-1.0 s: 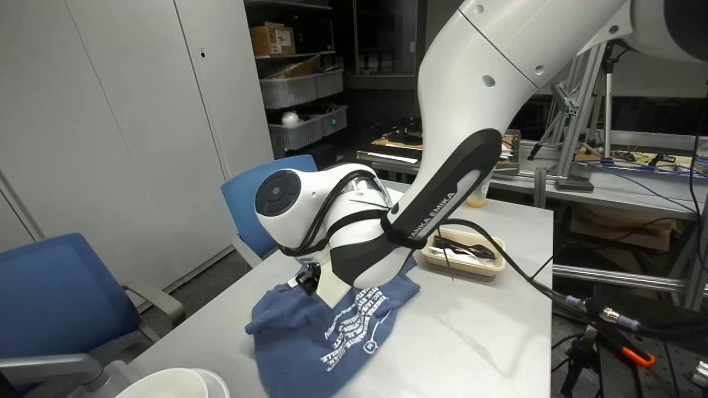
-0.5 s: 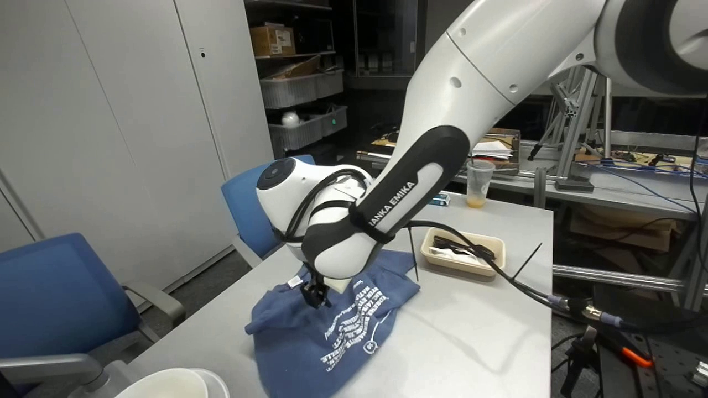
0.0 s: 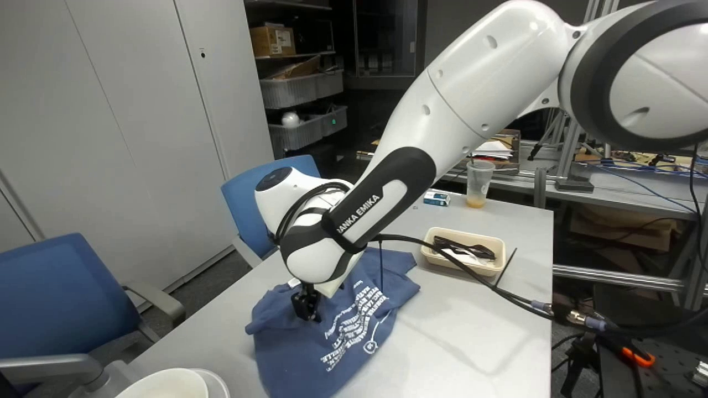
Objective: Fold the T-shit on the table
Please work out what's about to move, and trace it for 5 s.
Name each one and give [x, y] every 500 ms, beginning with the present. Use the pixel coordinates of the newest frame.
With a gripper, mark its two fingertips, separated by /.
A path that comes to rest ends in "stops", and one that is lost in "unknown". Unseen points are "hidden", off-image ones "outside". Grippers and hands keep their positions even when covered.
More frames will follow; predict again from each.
blue T-shirt with white print: [330, 318] [330, 318] [330, 320] [345, 325] [369, 337] [393, 353] stops
gripper: [341, 287]/[320, 317] [347, 294]/[324, 322] [351, 303]/[327, 330] [365, 307]/[342, 335] [391, 316]/[370, 348] [419, 333]/[405, 371] [407, 342]/[395, 386] [397, 306]/[385, 351] [404, 289]/[389, 336] [429, 284]/[407, 328] [448, 261]/[420, 297]

